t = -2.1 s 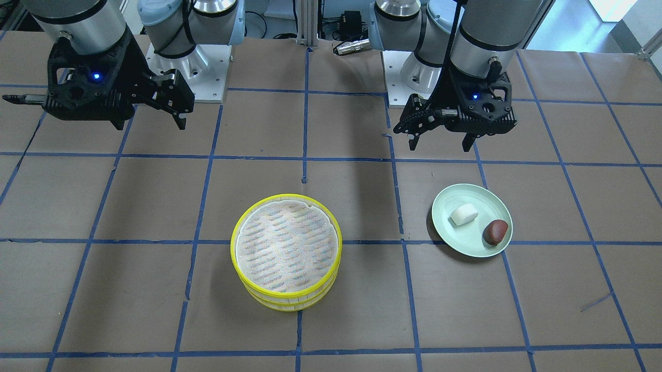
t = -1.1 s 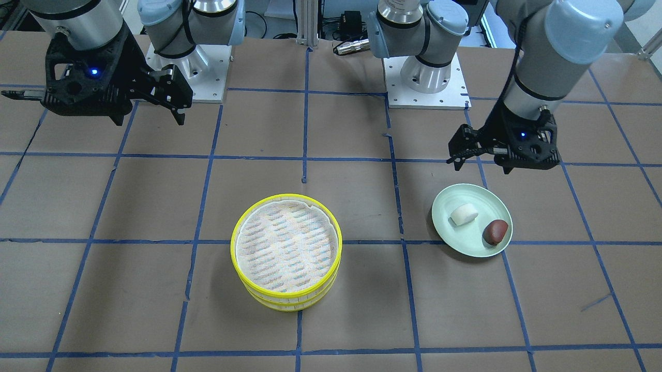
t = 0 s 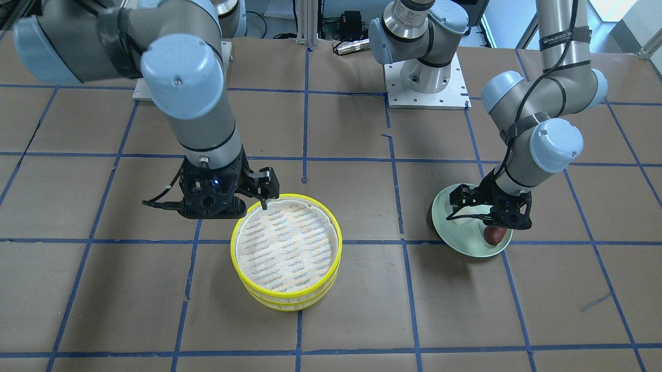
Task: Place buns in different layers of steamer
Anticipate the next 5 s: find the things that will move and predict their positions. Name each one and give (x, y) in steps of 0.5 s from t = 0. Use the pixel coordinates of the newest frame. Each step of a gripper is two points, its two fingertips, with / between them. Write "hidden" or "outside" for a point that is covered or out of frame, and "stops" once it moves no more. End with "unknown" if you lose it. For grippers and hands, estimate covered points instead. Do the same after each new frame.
white bun: hidden hidden hidden (460, 232) (431, 234) (401, 236) (365, 243) (318, 256) (271, 268) (268, 270) hidden
yellow-rimmed steamer layer: (287, 248) (287, 248) (287, 248) (277, 246) (256, 242) (236, 237) (209, 234) (175, 234) (141, 234) (166, 238) (206, 242)
robot's left gripper: (490, 212)/(456, 208) (479, 212)/(455, 209) (478, 221)/(475, 221) (468, 227)/(465, 227) (418, 229)/(415, 229) (398, 227)/(396, 228) (367, 235)/(365, 235) (309, 255)/(306, 255) (299, 255)/(286, 256) (340, 248)/(300, 252) (448, 235)/(407, 234)
robot's right gripper: (260, 203)/(213, 203) (256, 229)/(210, 231) (251, 230)/(209, 232) (248, 235)/(219, 235) (235, 239)/(229, 239) (216, 236)/(211, 236) (129, 232)/(125, 232) (84, 240)/(80, 240) (83, 239)/(78, 240) (101, 236)/(96, 236) (184, 240)/(179, 239)

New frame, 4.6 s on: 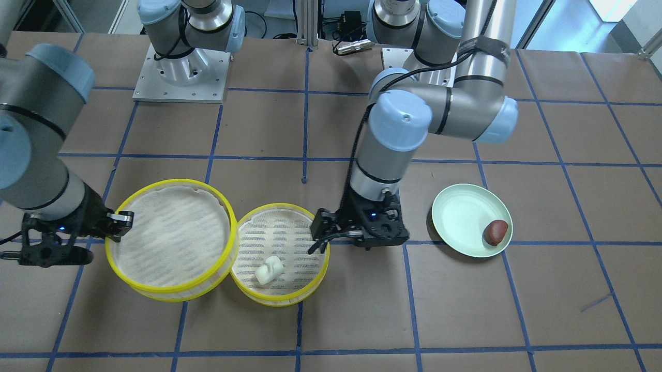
brown bun: (495, 231) (495, 231) (495, 231) (495, 231) (495, 231) (498, 232) (503, 233) (433, 218) (357, 228) (289, 247) (294, 246)
yellow-rimmed steamer layer: (173, 240) (215, 242) (258, 245) (269, 247) (271, 247) stops
robot's left gripper: (362, 247)/(320, 250) (470, 231)/(429, 229) (511, 219)/(472, 216) (522, 225)/(483, 223) (514, 228)/(479, 226) (505, 230)/(490, 229) (507, 229)/(503, 229) (441, 207)/(438, 207) (345, 222)/(341, 222) (287, 238)/(283, 239) (296, 232)/(260, 239)
robot's right gripper: (116, 236)/(112, 236) (199, 240)/(195, 240) (217, 236)/(213, 235) (221, 235)/(217, 234) (223, 235)/(220, 234) (226, 234)/(222, 234) (227, 233)/(223, 232) (227, 231)/(223, 230) (228, 233)/(213, 230) (201, 221)/(154, 219) (176, 174)/(123, 172)

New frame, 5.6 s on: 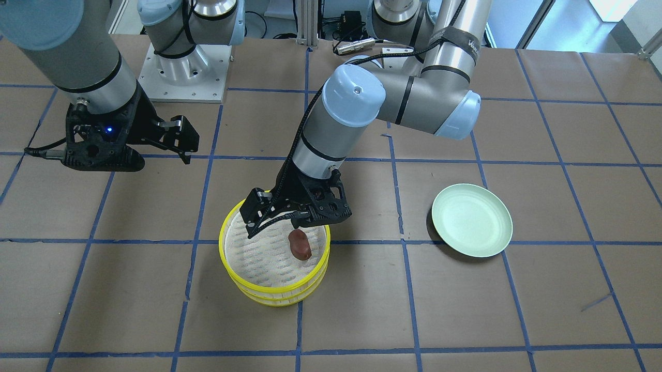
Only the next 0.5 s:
robot's left gripper: (293, 226)/(252, 232) (360, 243)/(314, 238)

